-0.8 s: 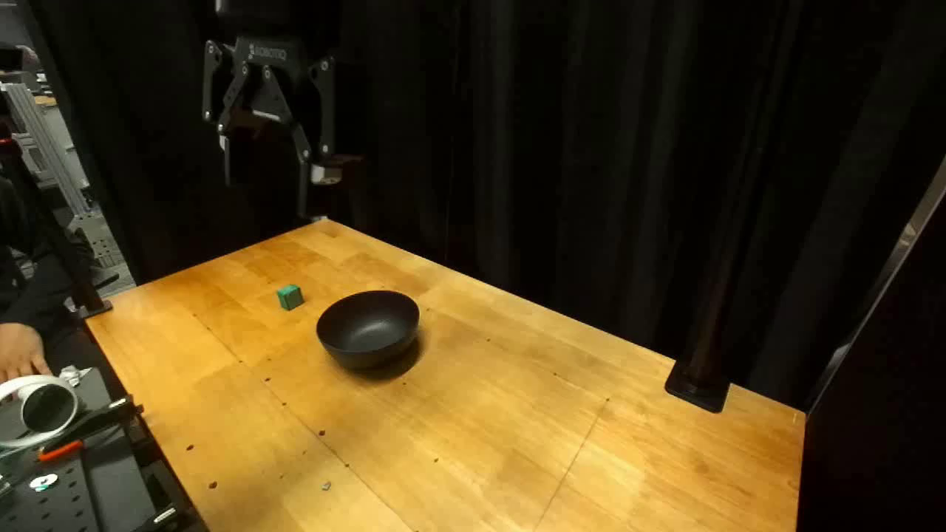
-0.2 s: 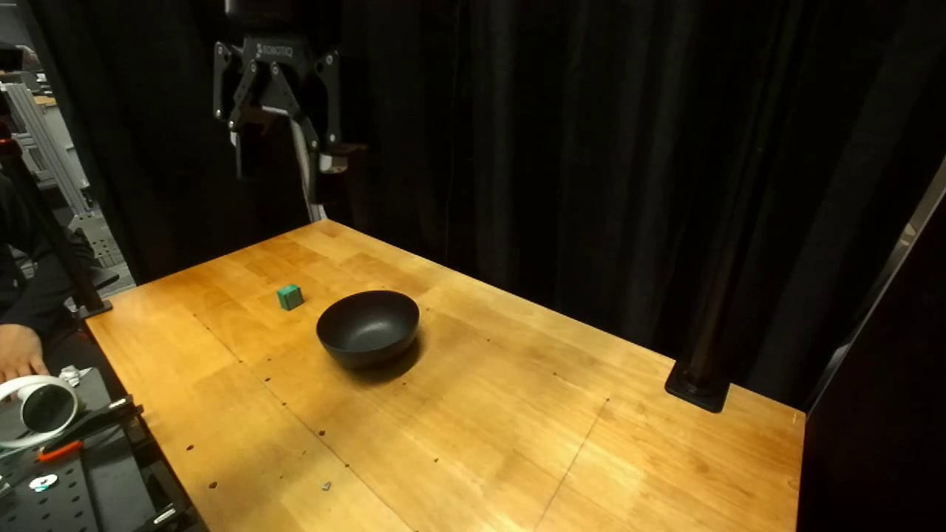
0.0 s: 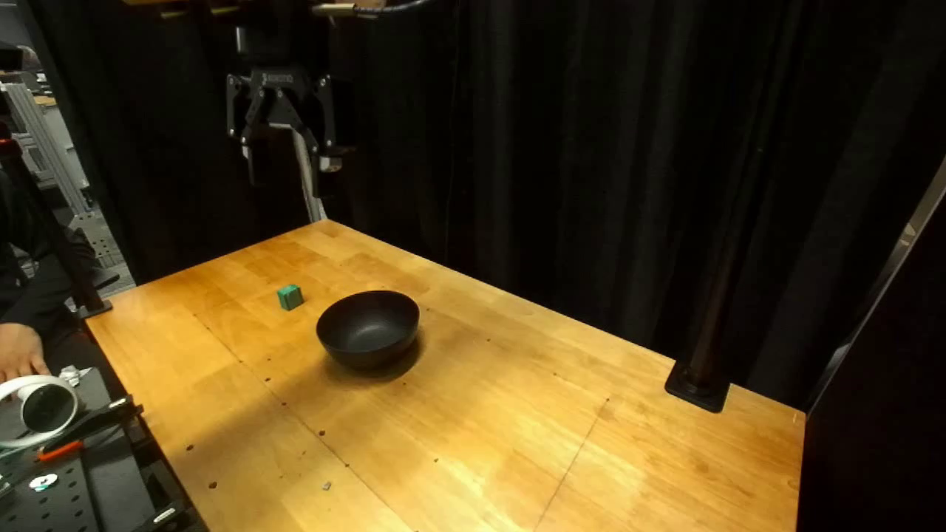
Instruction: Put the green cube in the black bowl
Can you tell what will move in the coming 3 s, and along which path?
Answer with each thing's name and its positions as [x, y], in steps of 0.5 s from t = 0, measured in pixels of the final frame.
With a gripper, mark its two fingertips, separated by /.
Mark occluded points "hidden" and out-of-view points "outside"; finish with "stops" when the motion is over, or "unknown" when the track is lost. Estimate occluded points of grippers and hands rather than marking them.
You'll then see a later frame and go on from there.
green cube: [290, 297] [290, 297] [290, 297] [290, 297] [290, 297] [297, 291] [307, 282]
gripper: [324, 197]/[265, 187] [294, 226]/[247, 224] [263, 265]/[223, 261] [279, 283]/[246, 279] [297, 300]/[269, 295] [304, 300]/[293, 299] [342, 269]/[332, 270]

